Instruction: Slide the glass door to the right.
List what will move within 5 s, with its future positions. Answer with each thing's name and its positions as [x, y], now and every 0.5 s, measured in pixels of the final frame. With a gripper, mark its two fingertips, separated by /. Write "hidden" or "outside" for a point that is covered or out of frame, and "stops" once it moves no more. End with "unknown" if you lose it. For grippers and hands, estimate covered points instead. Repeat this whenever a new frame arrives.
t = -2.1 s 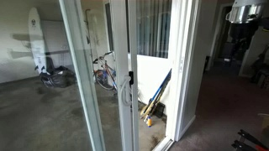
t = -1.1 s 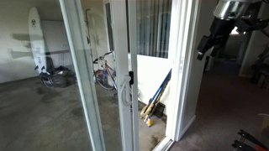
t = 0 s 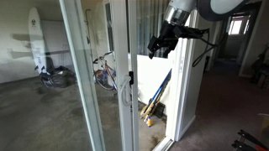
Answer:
gripper: [164, 57]/[151, 58] [161, 65]/[147, 67] [161, 65]/[147, 67] [155, 72]/[142, 76] [145, 77]/[132, 82] [141, 77]/[128, 81] [132, 78]/[119, 82] [134, 77]/[121, 80] [139, 77]/[126, 81] [139, 77]/[126, 81] [142, 77]/[130, 78]

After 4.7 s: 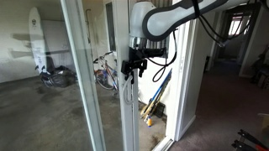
white-framed sliding glass door: [66, 75] [69, 75] [69, 75] [69, 75] [69, 75] [69, 75] [69, 75] [69, 75] [70, 75] [72, 75] [74, 75]
gripper: [140, 77]/[127, 80] [145, 74]/[133, 75] [162, 69]/[151, 70] [157, 75]/[147, 77] [148, 74]/[138, 75] [144, 75]/[134, 76] [143, 76]/[132, 76] [143, 77]/[132, 77] [146, 77]/[134, 76] [152, 75]/[141, 74] [156, 77]/[145, 77]

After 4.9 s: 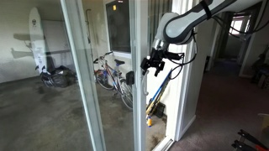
white-framed sliding glass door: [74, 75] [75, 75] [77, 75] [79, 75] [81, 75] stops
gripper: [155, 76]/[144, 76] [158, 78]/[147, 77] [163, 75]/[153, 75] [170, 70]/[160, 69] [174, 68]/[165, 67] [176, 68]/[166, 66] [188, 62]/[179, 60] [190, 62]/[181, 59] [177, 69]/[168, 66] [176, 76]/[165, 74] [176, 75]/[165, 73]

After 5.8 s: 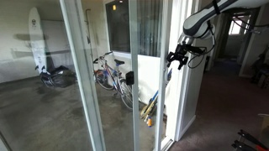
white-framed sliding glass door: [83, 75] [83, 75] [83, 75] [84, 74] [86, 74] [88, 73] [94, 73] [106, 72] [117, 71] [121, 70] [122, 70]
gripper: [178, 70]/[169, 67] [178, 70]/[168, 67] [178, 71]/[168, 67] [177, 72]/[167, 67] [178, 71]/[168, 66] [179, 71]/[169, 65] [183, 70]/[173, 64] [188, 68]/[178, 61] [192, 68]/[183, 62] [197, 86]/[186, 82] [196, 93]/[184, 92]

